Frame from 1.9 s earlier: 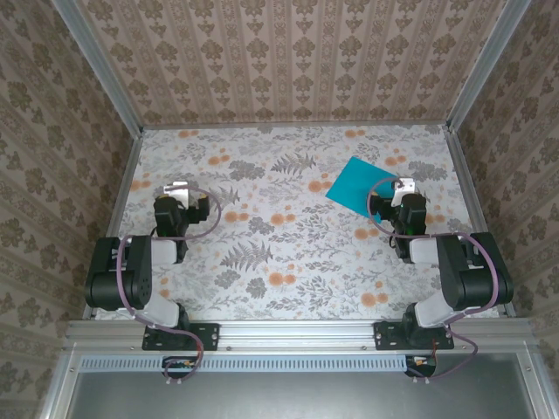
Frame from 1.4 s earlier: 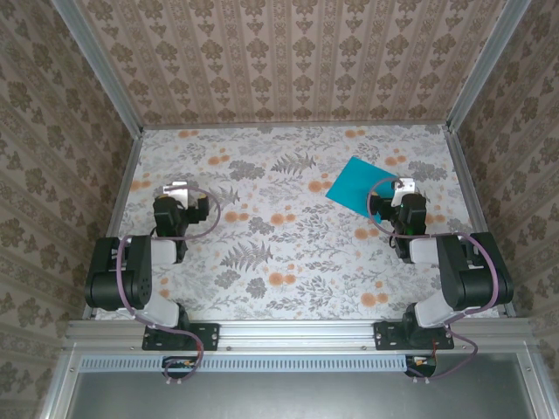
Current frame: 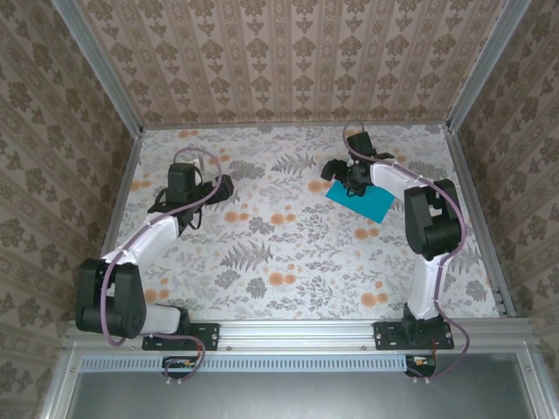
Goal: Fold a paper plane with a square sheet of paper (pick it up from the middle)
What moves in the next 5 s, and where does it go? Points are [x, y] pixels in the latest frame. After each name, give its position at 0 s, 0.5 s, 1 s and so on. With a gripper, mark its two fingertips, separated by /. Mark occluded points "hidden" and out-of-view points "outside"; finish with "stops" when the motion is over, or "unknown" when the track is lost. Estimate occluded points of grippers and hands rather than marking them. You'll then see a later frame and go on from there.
teal square paper sheet: [365, 189] [362, 190] [336, 225] [337, 229] [338, 232] [338, 230] [340, 231] [341, 231] [340, 231] [323, 230] [300, 222]
robot's left gripper: [199, 189]/[226, 182] [211, 192]/[238, 186] [218, 198]/[245, 191] [224, 199]/[250, 192] [236, 204]/[260, 197] [239, 205]/[263, 197] [239, 204]/[264, 196] [241, 205]/[265, 197] [243, 206]/[267, 197] [251, 210]/[269, 201] [256, 218]/[270, 206]
robot's right gripper: [326, 177]/[347, 188] [320, 188]/[342, 198] [300, 236]/[323, 238] [315, 229]/[346, 230] [321, 230]/[350, 230] [325, 231]/[350, 231] [324, 229]/[352, 229] [327, 235]/[355, 235] [330, 240]/[353, 241] [321, 242]/[330, 244] [296, 219]/[301, 223]

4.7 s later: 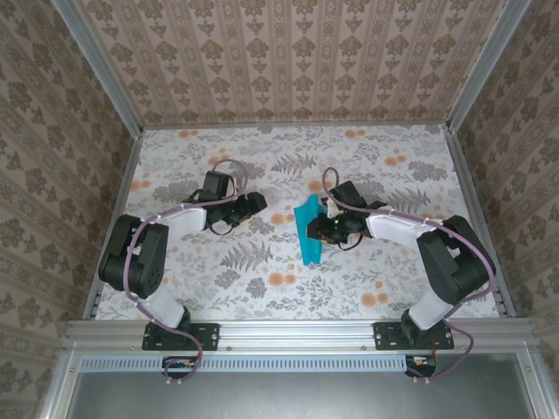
teal square paper sheet: [312, 229] [293, 218] [293, 219] [293, 218] [293, 222] [300, 228] [307, 233] [310, 234] stops
robot's left gripper: [250, 215]/[265, 206] [262, 215]/[275, 205] [272, 219]/[281, 211] [277, 213]/[281, 209] [279, 211]/[281, 210] [287, 216]/[287, 216] [297, 221]/[297, 221] [297, 222]/[298, 221] [281, 218]/[295, 212] [259, 217]/[284, 211] [269, 220]/[290, 215]
robot's right gripper: [308, 235]/[314, 238] [295, 222]/[300, 226] [295, 223]/[300, 228] [295, 222]/[300, 227] [296, 227]/[302, 233] [302, 231]/[316, 241] [311, 232]/[330, 241] [315, 235]/[328, 241] [319, 237]/[329, 241] stops

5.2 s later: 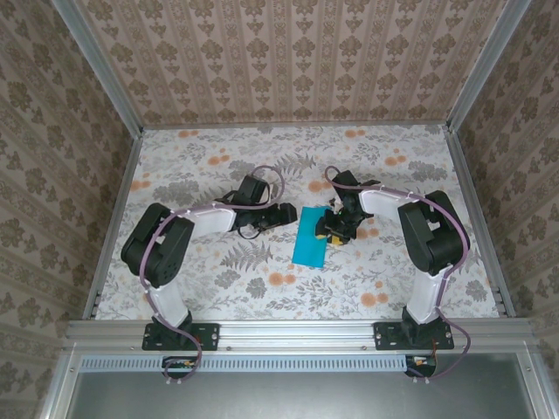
robot's left gripper: [278, 223]/[295, 218] [295, 220]/[302, 218] [303, 222]/[305, 221] [305, 226]/[306, 225] [303, 230]/[304, 230] stops
robot's right gripper: [319, 240]/[331, 244] [319, 240]/[331, 244] [319, 240]/[331, 245] [319, 240]/[330, 245] [319, 240]/[330, 245] [327, 237]/[342, 242] [316, 230]/[317, 230] [312, 233]/[312, 233] [318, 240]/[319, 240] [330, 238]/[331, 238] [317, 235]/[317, 235]

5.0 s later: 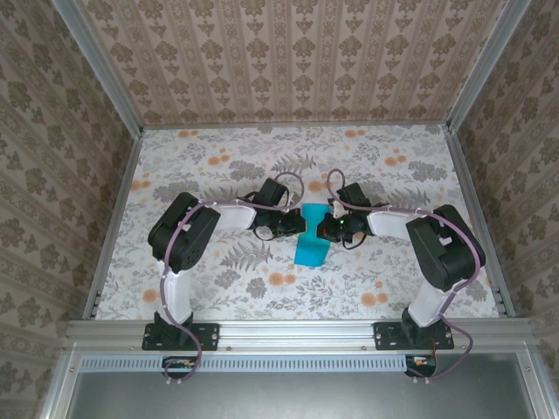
robot's right gripper: [317, 235]/[317, 235] [336, 230]/[336, 230] [318, 227]/[319, 227] [337, 214]/[338, 215] [320, 217]/[320, 217] [342, 205]/[342, 206] [320, 238]/[320, 238] [321, 249]/[321, 250] [321, 253]/[322, 253] [319, 257]/[320, 257] [329, 267]/[329, 267]

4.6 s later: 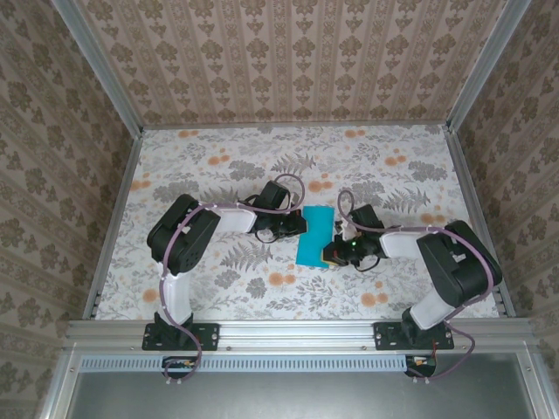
teal square paper sheet: [315, 237] [302, 237] [293, 238] [284, 238] stops
robot's left gripper: [304, 233]/[304, 233] [295, 233]/[295, 232] [273, 236]/[273, 236] [285, 223]/[287, 223] [290, 226]/[290, 226] stops
robot's right gripper: [321, 260]/[322, 261] [327, 257]/[327, 257] [300, 238]/[301, 238] [295, 239]/[295, 239] [295, 238]/[295, 239] [298, 243]/[298, 243] [304, 249]/[304, 250] [298, 239]/[299, 239] [298, 240]/[299, 240] [297, 251]/[297, 251] [309, 261]/[309, 261]

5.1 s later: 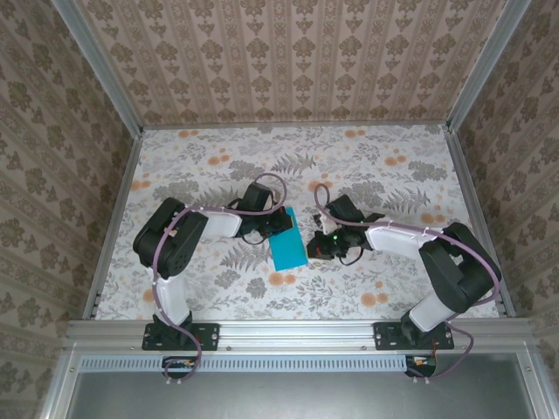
robot's left gripper: [291, 226]/[291, 226] [292, 226]/[294, 226] [298, 220]/[298, 220] [296, 223]/[296, 223] [292, 219]/[293, 219] [291, 214]/[291, 214] [289, 207]/[289, 207] [291, 206]/[291, 206] [296, 212]/[296, 212] stops
robot's right gripper: [307, 256]/[307, 256] [297, 241]/[298, 241] [297, 242]/[298, 242] [298, 243]/[298, 243] [299, 244]/[299, 244] [299, 246]/[300, 246] [301, 247]/[301, 247] [301, 251]/[302, 251] [301, 250]/[301, 250] [299, 245]/[299, 246] [294, 238]/[295, 238]

